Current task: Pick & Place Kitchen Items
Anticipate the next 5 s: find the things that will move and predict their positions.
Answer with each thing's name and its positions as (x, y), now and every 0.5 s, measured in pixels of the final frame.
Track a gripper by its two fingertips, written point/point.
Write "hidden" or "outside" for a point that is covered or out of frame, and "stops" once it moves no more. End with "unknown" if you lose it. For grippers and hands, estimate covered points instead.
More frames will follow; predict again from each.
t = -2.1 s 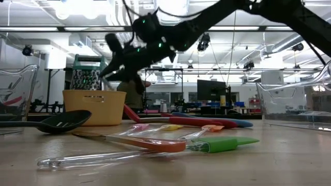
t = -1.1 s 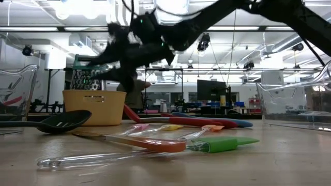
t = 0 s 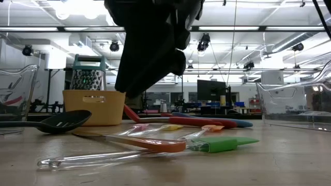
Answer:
orange-handled knife: (132, 142) (132, 142) (132, 142) (132, 140) (128, 137) (137, 126) (144, 94) (134, 72) (116, 72) (111, 79) (105, 92)
green spatula with clear handle: (153, 152) (153, 152) (153, 152) (153, 152) (159, 150) stops
robot's right gripper: (122, 91)/(131, 98) (123, 112)/(140, 117) (115, 140)/(133, 140) (126, 149)/(137, 147) (137, 148)/(139, 147) (149, 131)/(150, 131) (153, 92)/(154, 92) (134, 76)/(135, 76) (112, 72)/(113, 72) (102, 79)/(103, 79) (103, 89)/(105, 90)

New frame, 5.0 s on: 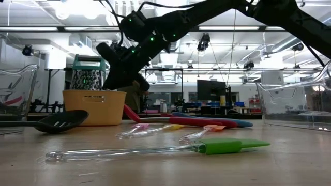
orange-handled knife: (105, 92) (101, 96) (98, 99) hidden hidden hidden hidden hidden hidden hidden hidden
robot's left gripper: outside outside outside outside outside outside outside outside (62, 11)/(62, 11) (63, 24)/(62, 23) (67, 27)/(65, 26)
robot's right gripper: (103, 89)/(104, 90) (102, 89)/(106, 92) (105, 78)/(107, 80) (124, 61)/(124, 61) (164, 47)/(164, 47) (185, 64)/(185, 64) (182, 64)/(182, 64) (180, 77)/(181, 78) (171, 94)/(176, 95) (168, 108)/(173, 107) (171, 128)/(174, 125)

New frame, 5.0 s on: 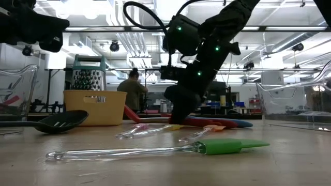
red and steel slotted spoon: (177, 119) (175, 117) (178, 105) (203, 81) (253, 56) (293, 63) (300, 83) (298, 86) (297, 89) stops
yellow plastic basket: (95, 107) (89, 107) (85, 107) stops
robot's right gripper: (171, 128)/(174, 125) (176, 123)/(178, 122) (180, 109)/(182, 108) (199, 82)/(201, 82) (257, 56)/(259, 56) (307, 63)/(310, 62) (326, 87)/(329, 85) outside (284, 60)/(292, 60) (234, 71)/(241, 67) (194, 85)/(200, 83)

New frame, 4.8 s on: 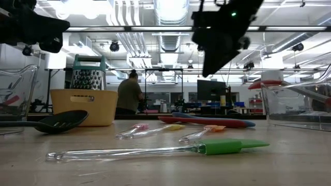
red silicone spoon: (203, 121) (203, 121) (203, 121) (203, 121) (201, 119) (190, 109) (203, 82) (249, 49) (281, 52) (298, 77) (303, 91)
robot's right gripper: (204, 77)/(211, 74) (194, 98)/(199, 97) (192, 112)/(198, 110) (193, 118)/(198, 117) (199, 127)/(202, 126) (190, 120)/(192, 120) (193, 85)/(194, 86) (241, 44)/(243, 45) (288, 51)/(289, 52) (327, 86)/(329, 86) outside

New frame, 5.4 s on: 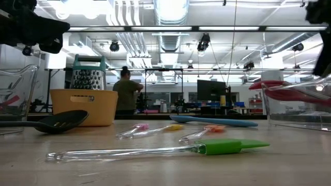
blue silicone spoon: (214, 121) (214, 121) (214, 121) (214, 121) (214, 121) (213, 121) (210, 119) (207, 95) (238, 57) (278, 50) (299, 73)
robot's left gripper: (67, 31)/(66, 31) (67, 31)/(66, 31) (67, 31)/(66, 31) (67, 32)/(66, 32) (68, 40)/(66, 40) stops
robot's right gripper: (317, 76)/(324, 77) (249, 38)/(253, 46) (218, 62)/(223, 66) (202, 89)/(207, 90) (191, 113)/(199, 112) (197, 124)/(204, 123) (198, 124)/(200, 124) (192, 105)/(193, 105) (214, 56)/(215, 56) (267, 48)/(268, 48) (297, 79)/(299, 78)

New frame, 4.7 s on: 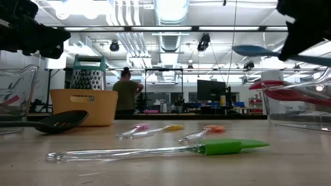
blue silicone spoon: (291, 57) (305, 84) (305, 89) stops
robot's left gripper: (68, 41)/(66, 41) (68, 41)/(67, 41) (68, 41)/(67, 41) (68, 41)/(67, 41) (68, 41)/(67, 41) (68, 41)/(66, 41) (68, 41)/(67, 41) (68, 42)/(67, 41) (68, 41)/(67, 40) outside outside
robot's right gripper: (280, 60)/(281, 60) (305, 87)/(308, 87) (304, 88)/(309, 87) (285, 66)/(293, 68) (253, 25)/(258, 34) (238, 25)/(241, 33) (225, 38)/(227, 42) (208, 63)/(207, 64) (198, 47)/(195, 48) (194, 32)/(194, 32) (185, 44)/(185, 44)

